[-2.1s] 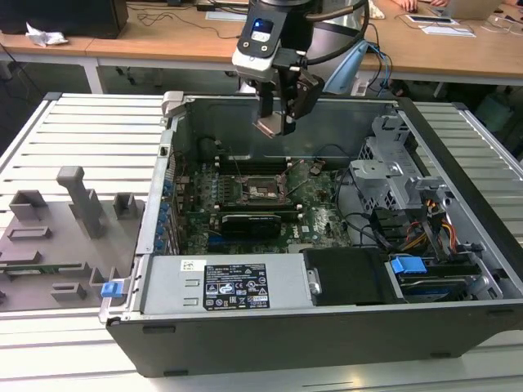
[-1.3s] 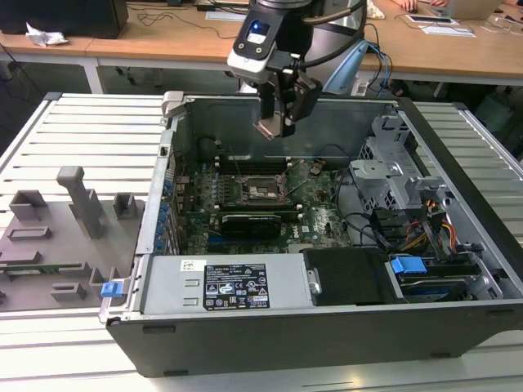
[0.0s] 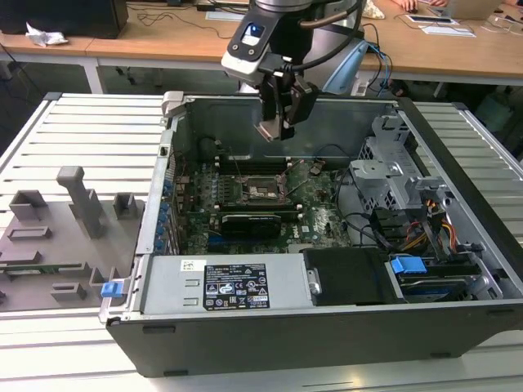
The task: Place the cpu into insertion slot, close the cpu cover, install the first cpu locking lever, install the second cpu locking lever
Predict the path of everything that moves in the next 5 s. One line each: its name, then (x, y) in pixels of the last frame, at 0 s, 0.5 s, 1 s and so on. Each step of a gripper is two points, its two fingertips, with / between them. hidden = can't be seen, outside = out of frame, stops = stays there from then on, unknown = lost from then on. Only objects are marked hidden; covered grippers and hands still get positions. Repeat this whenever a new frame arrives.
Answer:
silver cpu chip: (272, 128) (272, 129) (272, 130) (272, 132) (272, 133) (272, 135) (272, 137) (272, 140) stops
gripper: (284, 138)/(270, 123) (284, 139)/(270, 123) (284, 140)/(271, 124) (283, 141)/(272, 125) (283, 143)/(273, 126) (282, 145)/(273, 128) (282, 147)/(273, 130) (282, 150)/(272, 133) (281, 153)/(273, 135) stops

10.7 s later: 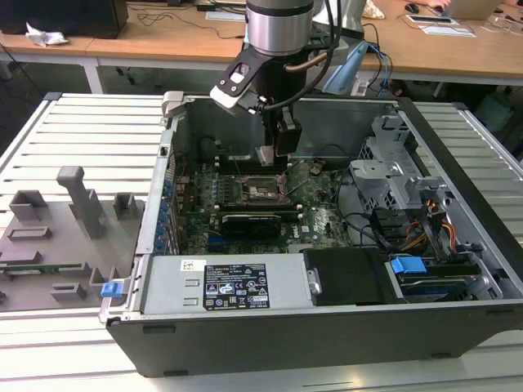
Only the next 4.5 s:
silver cpu chip: (270, 155) (270, 156) (270, 157) (270, 158) (269, 160) (269, 161) (269, 163) (269, 165) (269, 167) (268, 169)
gripper: (279, 165)/(272, 148) (279, 166)/(272, 149) (279, 167)/(271, 150) (278, 168)/(271, 151) (278, 169)/(271, 152) (278, 170)/(271, 153) (278, 173)/(271, 156) (277, 175)/(271, 158) stops

